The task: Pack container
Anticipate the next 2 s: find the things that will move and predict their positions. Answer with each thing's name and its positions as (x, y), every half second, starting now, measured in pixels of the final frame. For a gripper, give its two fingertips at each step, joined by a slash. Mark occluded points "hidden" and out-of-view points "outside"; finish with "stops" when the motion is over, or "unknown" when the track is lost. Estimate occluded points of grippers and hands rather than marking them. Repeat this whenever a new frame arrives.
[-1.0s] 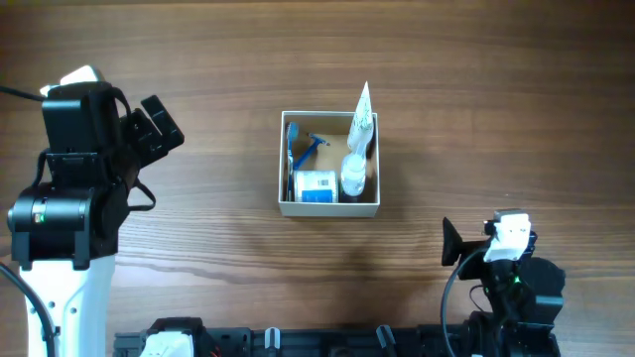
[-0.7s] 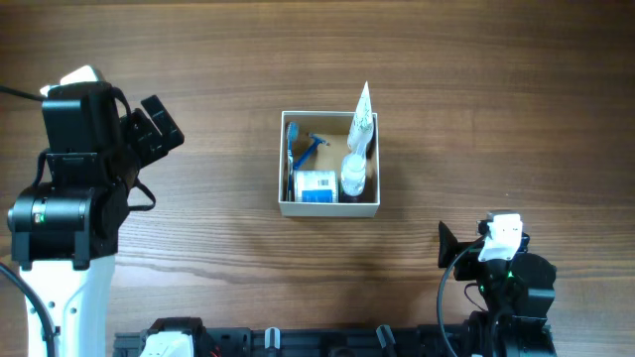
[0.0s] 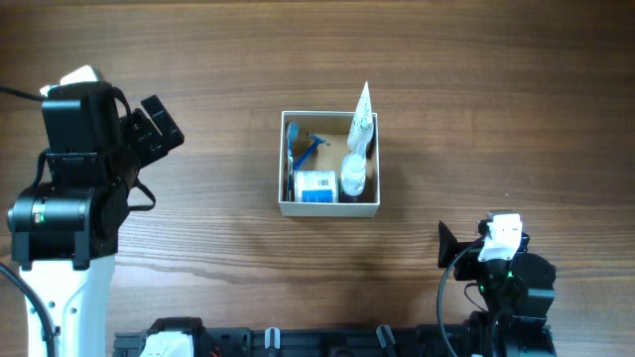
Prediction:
robot's left gripper: (103, 140)/(160, 111) (86, 175)/(145, 144) (127, 237)/(176, 212) (142, 241)/(188, 218) (149, 246)/(194, 224)

